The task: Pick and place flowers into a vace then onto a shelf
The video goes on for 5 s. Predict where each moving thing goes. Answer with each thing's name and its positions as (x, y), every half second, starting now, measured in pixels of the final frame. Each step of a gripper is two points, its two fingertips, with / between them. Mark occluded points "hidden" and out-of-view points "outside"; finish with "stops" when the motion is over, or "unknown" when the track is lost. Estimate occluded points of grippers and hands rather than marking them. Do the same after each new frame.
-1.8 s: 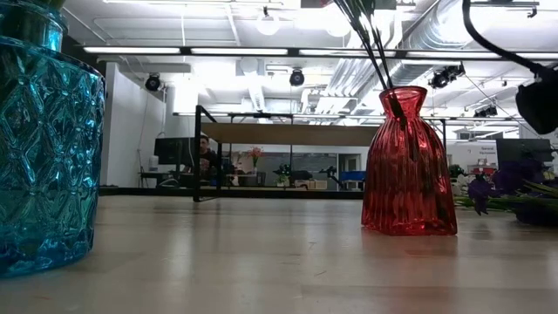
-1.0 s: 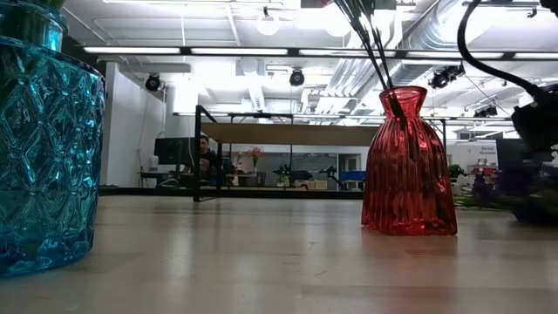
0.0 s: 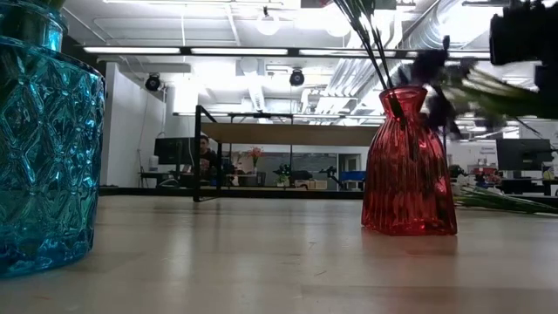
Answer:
red glass vase: (408, 162) (408, 162) (408, 162) (408, 162) (408, 162) (410, 162) (416, 163) (422, 164) stops
purple flower bunch: (488, 92) (453, 4) hidden hidden (411, 20) (400, 31) (409, 33) (418, 34) (425, 40) (430, 48) (430, 48)
red flower bunch: (368, 37) (368, 37) (368, 37) (368, 37) (368, 37) (370, 37) (377, 38) (383, 40) stops
robot's right gripper: (548, 104)/(548, 105) (473, 1)/(473, 1) outside outside outside outside outside outside outside outside outside/(485, 1)

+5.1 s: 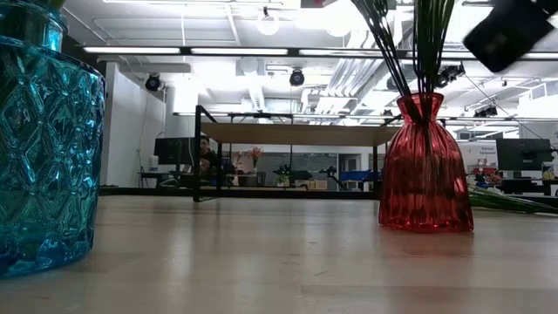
white flower bunch: (493, 197) (493, 197) (493, 197) (493, 197) (493, 197) (493, 194) (493, 166) (465, 65) hidden hidden (472, 6)
robot's right gripper: outside/(505, 13) outside (504, 178)/(520, 181) (502, 207)/(520, 202) (497, 217)/(511, 214) (506, 209)/(507, 209) (502, 181)/(502, 181) (447, 76)/(447, 76) outside outside outside

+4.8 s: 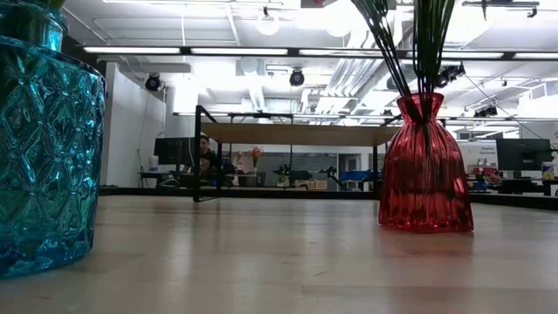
red glass vase: (425, 164) (425, 164) (425, 164) (425, 164) (425, 164) (425, 164) (426, 164) (431, 164) (439, 165) stops
purple flower bunch: (430, 48) (430, 48) (430, 48) (430, 48) (430, 48) (430, 48) (431, 48) (438, 48) (446, 48) (449, 48) (451, 48)
white flower bunch: (484, 5) (453, 7) (429, 10) (427, 16) (426, 21) (427, 25) (422, 29) (419, 33) (420, 37) (439, 39) (452, 41)
red flower bunch: (385, 40) (385, 40) (385, 40) (385, 40) (385, 40) (385, 40) (386, 40) (391, 41) (398, 42) stops
robot's right gripper: outside outside outside outside outside outside outside (397, 17)/(397, 21) outside/(405, 4) outside/(423, 14) outside/(449, 22)

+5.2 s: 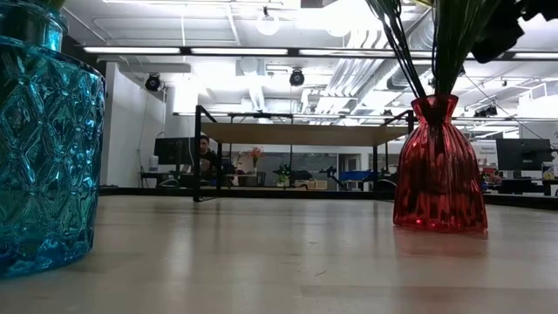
red glass vase: (439, 165) (439, 165) (439, 165) (439, 165) (439, 165) (439, 165) (439, 165) (433, 165) (427, 165) (424, 165) (416, 165)
purple flower bunch: (452, 48) (452, 48) (452, 48) (452, 48) (452, 48) (452, 48) (452, 48) (446, 49) (440, 49) (437, 49) (429, 50)
white flower bunch: (458, 42) (464, 45) (466, 47) (466, 47) (466, 47) (466, 47) (466, 47) (459, 49) (453, 51) (448, 52) (439, 53)
red flower bunch: (398, 42) (398, 42) (398, 42) (398, 42) (398, 42) (398, 42) (398, 42) (393, 42) (388, 43) (385, 44) (378, 44)
robot's right gripper: outside/(465, 22) outside/(517, 57) outside outside outside outside (521, 109)/(493, 138) (466, 123)/(450, 141) (434, 127)/(422, 144) (429, 123)/(416, 141) (410, 123)/(399, 141)

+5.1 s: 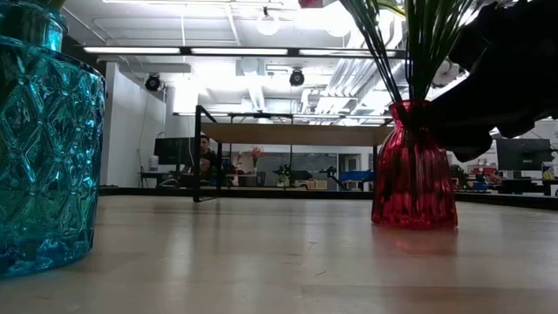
red glass vase: (413, 166) (413, 166) (406, 165) (392, 164) (383, 162) (375, 137) (362, 83) (369, 61) (356, 72) (349, 98) (348, 107)
purple flower bunch: (426, 51) (426, 51) (420, 51) (404, 51) (394, 50) (388, 37) (378, 12) (380, 5) (362, 14) (348, 36) (344, 46)
white flower bunch: (437, 54) (437, 54) (430, 54) (414, 53) (404, 52) (398, 39) (386, 13) (387, 5) (369, 15) (358, 39) (355, 48)
red flower bunch: (376, 44) (376, 44) (371, 44) (355, 43) (345, 42) (346, 30) (356, 8) (368, 3) (347, 12) (329, 35) (325, 44)
robot's right gripper: (409, 124)/(398, 141) (408, 114)/(396, 131) (396, 124)/(385, 139) (369, 127)/(363, 140) (366, 128)/(363, 137) (357, 107)/(355, 117) (352, 48)/(353, 59) (366, 39)/(369, 46) (346, 49)/(349, 53) (339, 77)/(343, 80) (337, 91)/(341, 93)

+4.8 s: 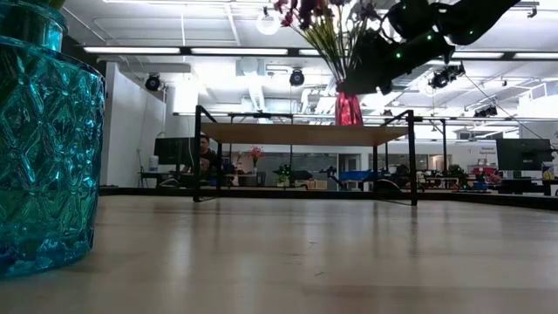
white flower bunch: (354, 48) (356, 49) (358, 49) (360, 49) (362, 49) stops
robot's right gripper: (337, 88)/(341, 91) (340, 97)/(344, 99) (341, 99)/(345, 100) (341, 100)/(346, 102) (343, 104)/(349, 106) (344, 104)/(351, 106) (352, 87)/(358, 90) (364, 65)/(370, 69) (392, 35)/(396, 43) outside/(408, 2) outside

